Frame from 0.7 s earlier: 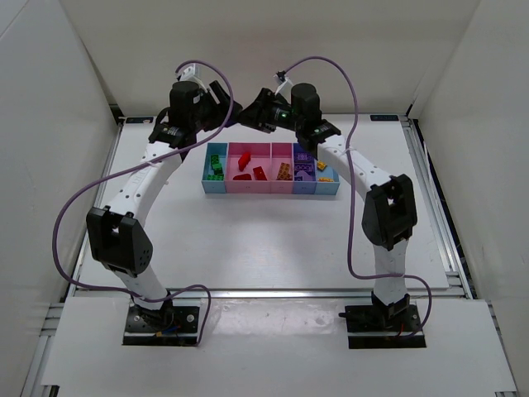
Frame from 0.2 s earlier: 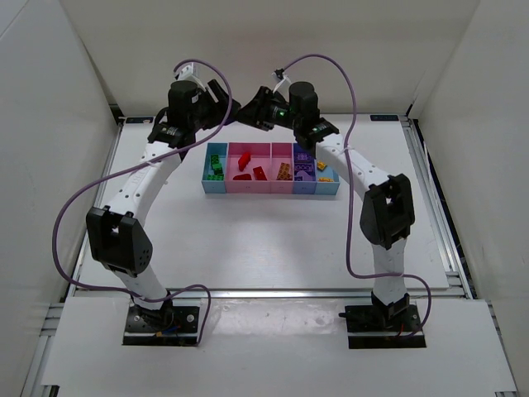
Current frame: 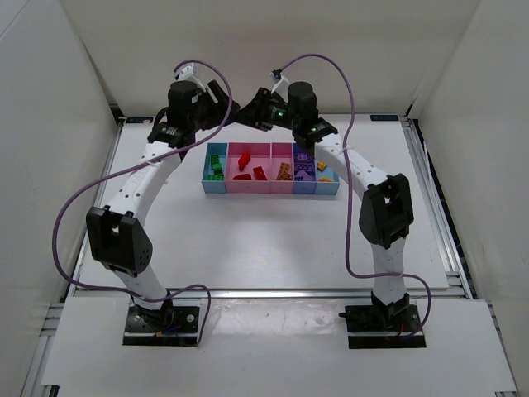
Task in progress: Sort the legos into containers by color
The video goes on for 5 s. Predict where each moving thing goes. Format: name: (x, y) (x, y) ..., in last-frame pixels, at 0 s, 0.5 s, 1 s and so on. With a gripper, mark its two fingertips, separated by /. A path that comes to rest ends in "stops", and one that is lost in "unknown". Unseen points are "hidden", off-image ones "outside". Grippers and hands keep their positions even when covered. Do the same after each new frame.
red lego brick: hidden hidden hidden (229, 129) (231, 152) (238, 167) (250, 171) (256, 170) stops
purple lego brick: hidden hidden (231, 141) (264, 139) (290, 149) (300, 156) (305, 158) (305, 165) stops
robot's left gripper: (222, 115)/(239, 106) (222, 119)/(240, 110) (212, 109)/(231, 100) (211, 114)/(229, 106) (222, 157)/(240, 151) (230, 168)/(247, 162) (230, 159)/(252, 153) (231, 149)/(254, 146) (226, 146)/(249, 144) (221, 151)/(245, 149) (212, 152)/(236, 152)
robot's right gripper: (232, 117)/(237, 119) (234, 124)/(239, 126) (237, 135)/(242, 137) (262, 140)/(267, 140) (295, 147)/(302, 147) (309, 149)/(315, 149) (309, 157)/(315, 156) (308, 160)/(315, 159) (304, 161)/(311, 160) (296, 161)/(316, 157) (301, 146)/(322, 141)

